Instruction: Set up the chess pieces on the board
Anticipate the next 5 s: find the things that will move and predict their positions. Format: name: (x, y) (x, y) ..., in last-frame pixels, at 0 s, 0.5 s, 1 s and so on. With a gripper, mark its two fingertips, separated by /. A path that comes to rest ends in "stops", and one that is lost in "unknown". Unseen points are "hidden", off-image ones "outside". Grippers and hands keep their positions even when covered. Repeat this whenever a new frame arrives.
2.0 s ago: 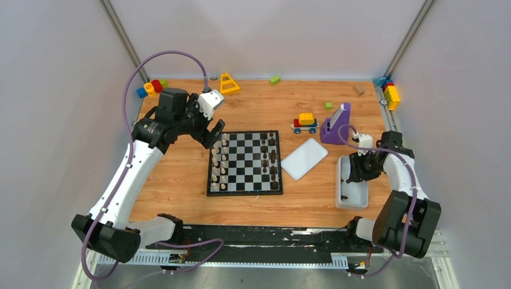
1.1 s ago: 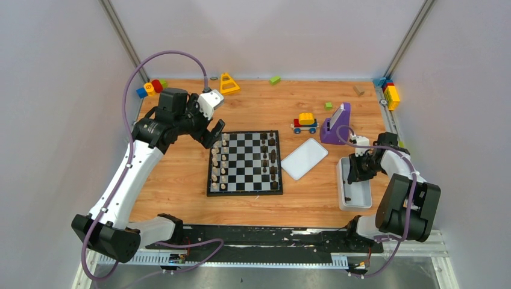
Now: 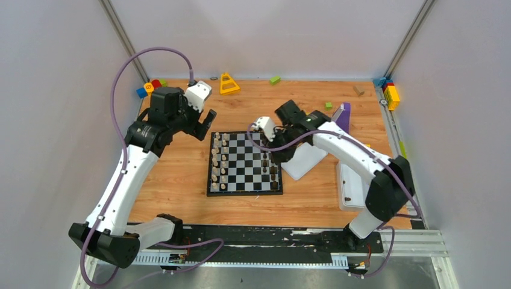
white plastic tray: (354, 184) (354, 184) (354, 184) (354, 184) (354, 184) (354, 184) (354, 184) (353, 184) (348, 183) (343, 182) (342, 181)
dark chess piece: (344, 182) (344, 182) hidden hidden hidden hidden (344, 182) (344, 182) hidden (334, 176) (334, 176)
dark chess piece: (347, 199) (347, 199) hidden hidden hidden hidden (347, 199) (347, 199) hidden (329, 192) (329, 192)
robot's left gripper: (188, 111)/(209, 125) (179, 110)/(202, 123) (180, 110)/(203, 123) (181, 111)/(204, 124) (181, 112)/(204, 125) (183, 112)/(205, 126) (200, 119)/(218, 135) (202, 121)/(219, 137) stops
robot's right gripper: (276, 161)/(277, 160) (263, 175)/(263, 174) (263, 177)/(264, 175) (263, 178)/(264, 176) (263, 181)/(265, 175) (269, 162)/(272, 154) (346, 165)/(354, 161) (347, 197)/(353, 193) (333, 195)/(338, 191) (318, 174)/(323, 169) (337, 175)/(344, 171)

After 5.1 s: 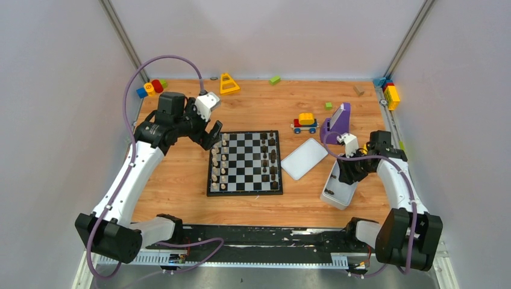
dark chess piece: (334, 176) (334, 176) (334, 176) (335, 178) (321, 172) (303, 164) (285, 157) (279, 155) (279, 151) (278, 139) (278, 132)
robot's left gripper: (203, 123)/(220, 138) (203, 123)/(219, 138) (203, 121)/(218, 137) (203, 120)/(218, 138) (202, 123)/(217, 140) (236, 131)/(242, 152) (273, 141)/(271, 160) (280, 147)/(278, 158) (278, 152)/(278, 153) (277, 141)/(277, 141) (279, 131)/(279, 131)
robot's right gripper: (339, 179)/(345, 175) (337, 182)/(343, 176) (332, 177)/(337, 171) (335, 176)/(335, 175) (345, 179)/(346, 178) (311, 164)/(312, 163) (280, 154)/(280, 153) (278, 154)/(278, 153) (278, 154)/(277, 153) (283, 133)/(284, 131) (279, 131)/(280, 130)

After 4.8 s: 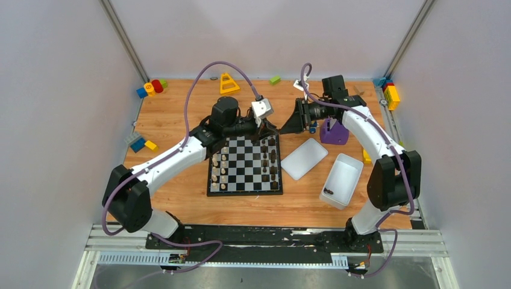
dark chess piece: (278, 132) (278, 131) (279, 132) (283, 142) hidden hidden hidden hidden hidden (266, 185) (266, 185)
robot's left gripper: (278, 132)/(278, 132) (280, 130)/(280, 130) (277, 129)/(280, 136) (250, 124)/(258, 146) (196, 120)/(214, 134) (183, 119)/(204, 131) (183, 118)/(203, 130) (182, 119)/(203, 130) (181, 118)/(202, 130) (182, 119)/(203, 130) (193, 125)/(211, 139)
robot's right gripper: (280, 131)/(282, 129) (279, 129)/(280, 129) (280, 129)/(280, 129) (286, 140)/(286, 139) (270, 179)/(270, 177) (267, 186)/(267, 184) (268, 184)/(268, 183) (269, 185)/(269, 183) (268, 186)/(268, 182) (264, 180)/(265, 172) (320, 165)/(326, 159)

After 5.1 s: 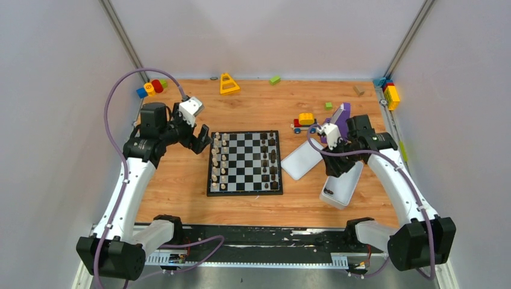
white plastic tray: (342, 181) (342, 181) (332, 174) (336, 175) (326, 180) (323, 177) (323, 177) (323, 172) (323, 169) stops
dark chess piece: (329, 192) (327, 191) (315, 176) (320, 179) (308, 183) (305, 176) (305, 176) hidden hidden (304, 151) (291, 145)
robot's left gripper: (194, 125)/(211, 139) (195, 126)/(212, 141) (195, 127)/(212, 141) (196, 125)/(212, 140) (200, 120)/(215, 134) (203, 115)/(217, 130) (202, 118)/(216, 132) (197, 119)/(213, 134) (196, 118)/(212, 134) (206, 119)/(220, 137) (260, 124)/(261, 144)
robot's right gripper: (326, 174)/(332, 168) (325, 190)/(328, 187) (313, 158)/(318, 156) (326, 189)/(330, 186) (304, 180)/(306, 178) (323, 164)/(327, 161) (309, 180)/(313, 176) (302, 176)/(306, 172) (311, 169)/(312, 168) (316, 165)/(317, 163) (290, 142)/(290, 141)

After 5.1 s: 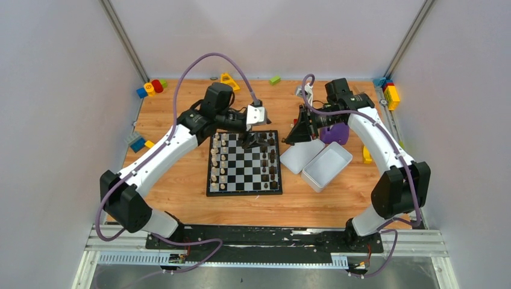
dark chess piece: (284, 141) (283, 142) (283, 142) (284, 141) (284, 136) (285, 130) (285, 126) (286, 123) (285, 123) (282, 127) (278, 132)
robot's left gripper: (272, 124)/(270, 145) (286, 139)/(282, 152) (286, 139)/(284, 148) (286, 141)/(285, 145) (285, 142)/(284, 147) (280, 130)/(281, 134) (283, 124)/(284, 127) (284, 122)/(285, 125) (284, 122)/(286, 125) (270, 116)/(279, 136) (222, 113)/(236, 132)
robot's right gripper: (287, 141)/(287, 139) (286, 141)/(285, 140) (285, 141)/(285, 140) (285, 142)/(285, 141) (289, 137)/(289, 135) (294, 129)/(294, 127) (292, 123)/(293, 121) (289, 121)/(289, 120) (288, 122)/(288, 121) (289, 125)/(290, 125) (285, 128)/(287, 127)

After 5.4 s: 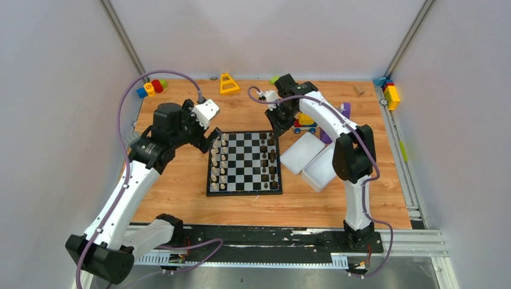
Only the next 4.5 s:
dark chess piece: (275, 137) (275, 142) (273, 144) (272, 144) stops
robot's right gripper: (277, 136)/(279, 135) (276, 144)/(278, 143) (274, 147)/(276, 145) (274, 148)/(276, 146) (274, 149)/(275, 147) (274, 149)/(276, 147) (273, 148)/(275, 146) (273, 147)/(274, 145) (272, 148)/(275, 145) (268, 144)/(273, 140)

